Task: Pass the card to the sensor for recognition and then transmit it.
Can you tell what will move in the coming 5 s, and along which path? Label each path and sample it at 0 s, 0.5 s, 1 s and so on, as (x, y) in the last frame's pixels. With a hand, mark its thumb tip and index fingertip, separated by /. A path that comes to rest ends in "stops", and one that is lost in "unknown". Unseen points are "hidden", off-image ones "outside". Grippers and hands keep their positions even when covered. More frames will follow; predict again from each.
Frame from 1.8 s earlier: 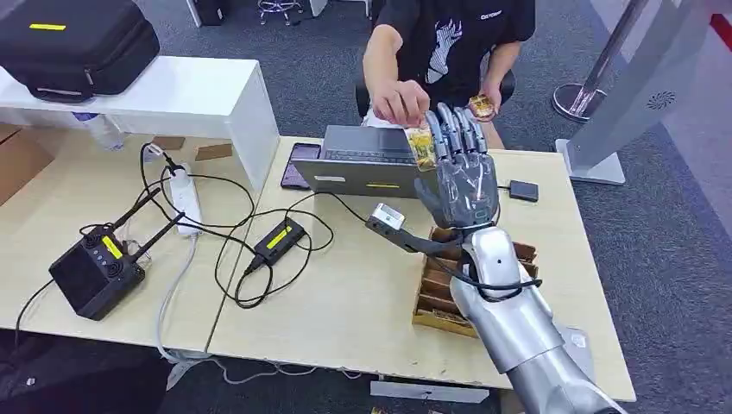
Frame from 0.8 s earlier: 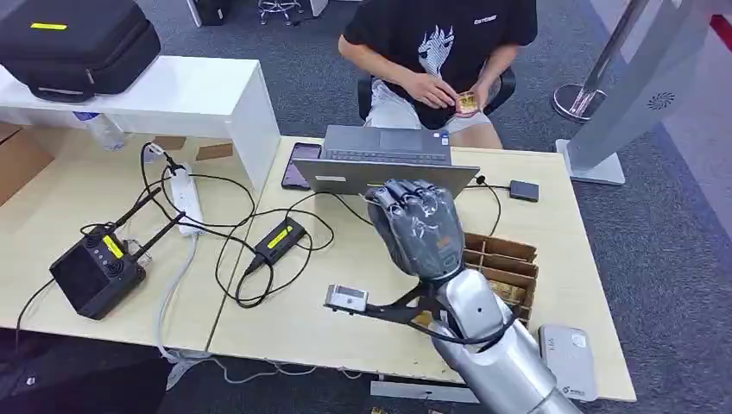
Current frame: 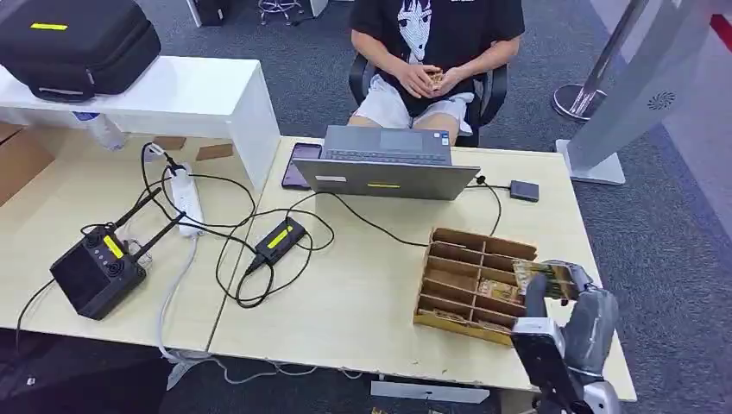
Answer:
yellow printed card: (544, 279) (642, 304) (583, 312) (575, 327) (576, 337) (573, 343) (555, 314) (538, 284) (513, 246) (457, 172) (406, 108)
stack of yellow cards: (435, 80) (419, 78) (410, 76) (409, 76) (409, 77) (409, 79) (409, 80) (409, 81) (408, 82) hidden hidden
grey robot hand: (539, 278)/(549, 265) (635, 302)/(660, 294) (581, 315)/(592, 298) (570, 328)/(579, 312) (569, 340)/(576, 325) (565, 348)/(571, 332) (549, 317)/(556, 301) (533, 287)/(542, 271) (510, 249)/(519, 232) (455, 176)/(462, 155) (407, 118)/(413, 93)
human hand on the left: (429, 75)/(438, 73) (414, 71)/(422, 73) (412, 65)/(410, 78) (412, 65)/(405, 80) (413, 67)/(405, 82) (413, 67)/(405, 82) (410, 69)/(404, 84) (406, 71)/(403, 85) (403, 75)/(403, 88) (401, 92)/(403, 99) (395, 102)/(396, 106)
human hand on the right: (437, 77)/(427, 93) (421, 74)/(409, 88) (411, 74)/(400, 87) (409, 76)/(399, 89) (409, 78)/(399, 91) (408, 79)/(398, 91) (408, 81)/(397, 93) (408, 83)/(396, 94) (412, 85)/(401, 96) (438, 89)/(427, 102) (456, 95)/(447, 109)

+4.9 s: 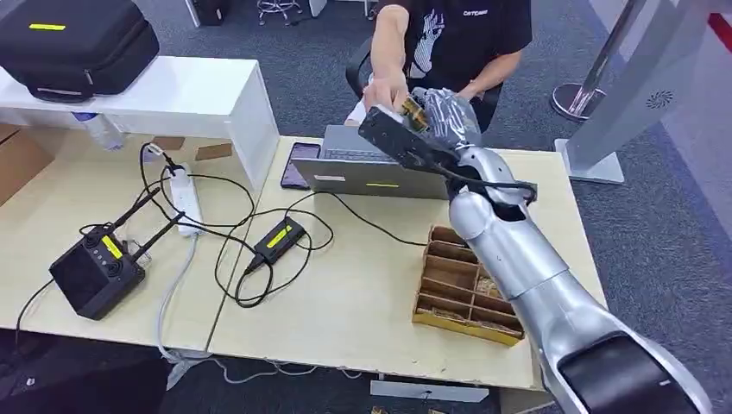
yellow printed card: (413, 112) (389, 99) hidden hidden hidden hidden hidden hidden hidden hidden hidden
yellow printed card: (495, 327) (495, 327) hidden hidden (495, 327) (495, 327) (495, 327) (495, 322) (492, 299) (486, 265) (460, 190)
stack of yellow cards: hidden (437, 100) (420, 81) (414, 80) (415, 84) (418, 87) (416, 89) (415, 90) (415, 91) (414, 91) hidden
grey robot hand: (412, 118)/(416, 94) (398, 154)/(414, 113) (402, 257)/(440, 179) (436, 311)/(474, 232) (472, 343)/(497, 270) (492, 352)/(499, 285) (499, 340)/(499, 302) (499, 325)/(498, 310) (501, 307)/(500, 292) (506, 281)/(503, 267) (475, 203)/(475, 185)
human hand on the left: (399, 105)/(404, 108) (393, 88)/(384, 99) (414, 71)/(405, 87) (417, 43)/(416, 53) (418, 16)/(423, 18) (427, 5)/(433, 5) (424, 30)/(427, 36) (401, 66)/(402, 75) (401, 67)/(404, 77) (401, 67)/(404, 77) (406, 73)/(407, 83)
human hand on the right: (459, 93)/(448, 108) (442, 95)/(435, 108) (419, 81)/(409, 91) (411, 78)/(401, 91) (411, 80)/(401, 95) (413, 82)/(404, 98) (412, 82)/(402, 97) (410, 83)/(401, 98) (410, 84)/(401, 99) (410, 86)/(399, 99) (433, 84)/(422, 99)

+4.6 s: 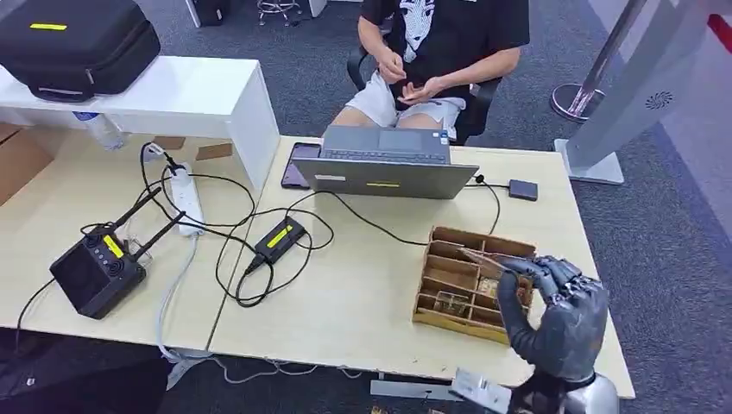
yellow printed card: (485, 258) (454, 173) (422, 88) hidden hidden hidden hidden hidden hidden hidden hidden
grey robot hand: (507, 276)/(503, 262) (467, 185)/(468, 165) (428, 94)/(432, 69) (412, 102)/(419, 61) (488, 112)/(501, 80) (589, 220)/(618, 198) (636, 324)/(677, 302) outside outside (603, 313)/(668, 267) (619, 325)/(687, 282)
human hand on the left: (401, 67)/(404, 77) (408, 74)/(408, 85) (414, 80)/(412, 94) (425, 88)/(422, 100) (424, 83)/(418, 97) (421, 73)/(412, 92) (420, 69)/(410, 89) (419, 72)/(410, 88) stops
human hand on the right: (409, 86)/(399, 99) (439, 84)/(428, 98) (469, 82)/(457, 97) (444, 95)/(430, 109) (424, 91)/(412, 104) (417, 85)/(408, 97) stops

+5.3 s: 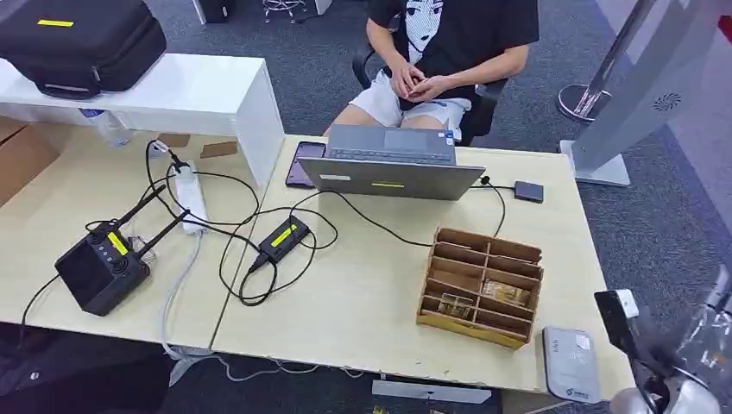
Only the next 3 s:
robot's right hand: (711, 310) outside outside outside outside outside outside

